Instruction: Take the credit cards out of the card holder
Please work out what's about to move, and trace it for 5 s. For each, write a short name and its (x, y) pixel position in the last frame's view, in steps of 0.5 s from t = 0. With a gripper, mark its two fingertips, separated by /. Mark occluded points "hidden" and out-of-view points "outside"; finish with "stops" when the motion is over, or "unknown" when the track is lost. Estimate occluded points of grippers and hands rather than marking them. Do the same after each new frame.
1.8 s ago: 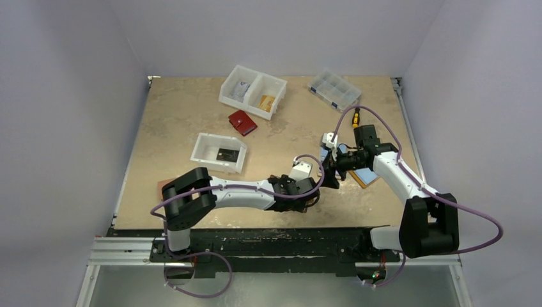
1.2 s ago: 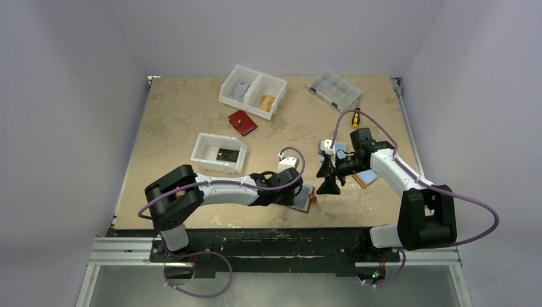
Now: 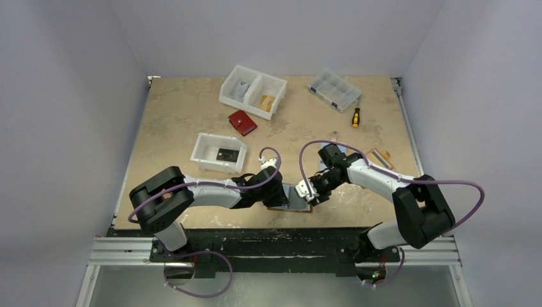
robot's right gripper: (308, 203)/(302, 193) (306, 203)/(300, 193) (311, 208)/(307, 202) (310, 209)/(307, 204) (309, 209)/(306, 204) (314, 213)/(311, 209) (313, 212)/(309, 207) (309, 213)/(305, 207) (304, 210)/(299, 203) (296, 204)/(292, 197) (290, 201)/(288, 199)

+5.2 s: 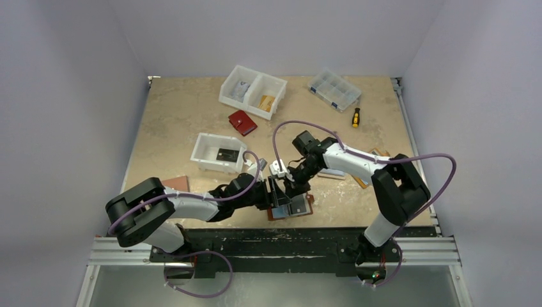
brown card holder: (290, 205) (290, 205) (287, 198) (284, 187) stops
black credit card: (298, 204) (297, 204) (295, 198) (291, 188) stops
robot's left gripper: (282, 202)/(291, 201) (281, 203)/(283, 203) (279, 197)/(280, 197) (279, 189)/(279, 189) (279, 186)/(280, 186) (280, 185)/(281, 185) (282, 184)/(282, 185) (279, 185)/(279, 185) (276, 184)/(280, 186) (273, 188)/(275, 189) (274, 189)/(274, 189)
robot's right gripper: (287, 199)/(286, 197) (284, 197)/(283, 192) (294, 192)/(292, 180) (294, 198)/(291, 186) (290, 194)/(287, 184) (289, 189)/(286, 182) (287, 187)/(285, 183) (286, 184)/(286, 184) stops

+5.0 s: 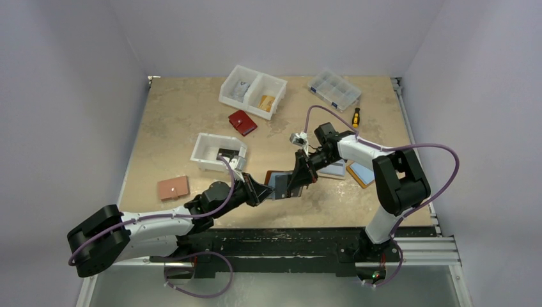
brown card holder: (285, 184) (285, 183) (287, 185) (287, 186) (287, 187) (287, 188) (281, 190) (278, 194) (277, 197) stops
robot's left gripper: (274, 188)/(274, 189) (267, 193)/(267, 193) (262, 190)/(272, 193) (266, 186)/(282, 192) (276, 186)/(280, 187) (280, 188)/(280, 189) (270, 192)/(271, 192) (263, 200)/(264, 200) (250, 192)/(262, 191) (230, 174)/(250, 168) (248, 164)/(268, 165)

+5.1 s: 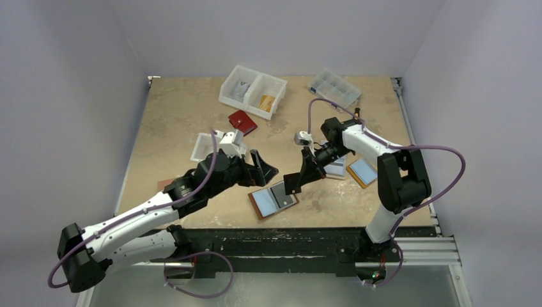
black credit card: (292, 183) (294, 182) (294, 182) (295, 183) (295, 184) (284, 179) (265, 171) (239, 158) (220, 149) (226, 155) (226, 155)
robot's left gripper: (257, 168)/(277, 170) (271, 168)/(287, 174) (272, 170)/(287, 178) (277, 171)/(288, 177) (290, 180)/(293, 182) (293, 181)/(294, 181) (265, 171)/(265, 171) (231, 149)/(231, 148) (216, 145)/(216, 145) (202, 138)/(218, 124) (202, 147)/(221, 135)
robot's right gripper: (297, 184)/(297, 184) (298, 183)/(298, 183) (300, 182)/(300, 182) (300, 183)/(300, 183) (300, 183)/(300, 183) (301, 186)/(298, 178) (306, 180)/(303, 169) (306, 181)/(303, 170) stops

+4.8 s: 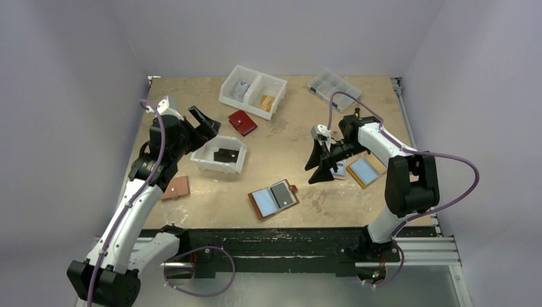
robot's left gripper: (200, 136)/(219, 124) (208, 158)/(224, 148) (216, 166)/(231, 158) (217, 174)/(231, 168) (218, 178)/(232, 172) (226, 183)/(241, 177) (258, 198)/(277, 201) (264, 195)/(282, 194) (268, 194)/(280, 191) (267, 192)/(273, 190) (268, 193)/(271, 192)
robot's right gripper: (309, 181)/(305, 169) (313, 184)/(310, 169) (316, 184)/(315, 167) (316, 183)/(316, 167) (316, 187)/(315, 168) (316, 192)/(313, 170) (310, 199)/(306, 176) (301, 202)/(297, 182) (288, 189)/(288, 188) stops

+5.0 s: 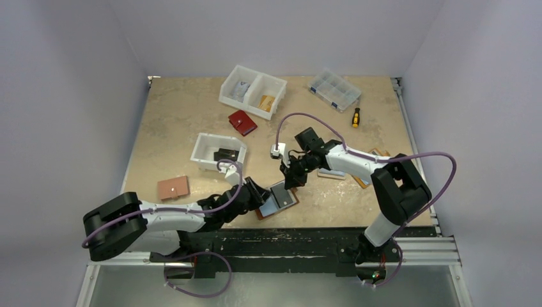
robot's left gripper: (268, 193)/(271, 192) (275, 193)/(278, 192) (271, 196)/(278, 193) (272, 196)/(278, 194) (271, 197)/(277, 194) (269, 198)/(271, 197) (268, 198)/(268, 198) (269, 197)/(269, 197) (276, 192)/(276, 192) (279, 192)/(280, 193) (283, 193)/(283, 193)
robot's right gripper: (285, 187)/(285, 187) (286, 189)/(286, 189) (286, 189)/(286, 189) (285, 190)/(285, 190) (283, 191)/(283, 190) (282, 195)/(282, 195) (281, 198)/(281, 196) (286, 196)/(284, 189) (299, 200)/(292, 182) stops

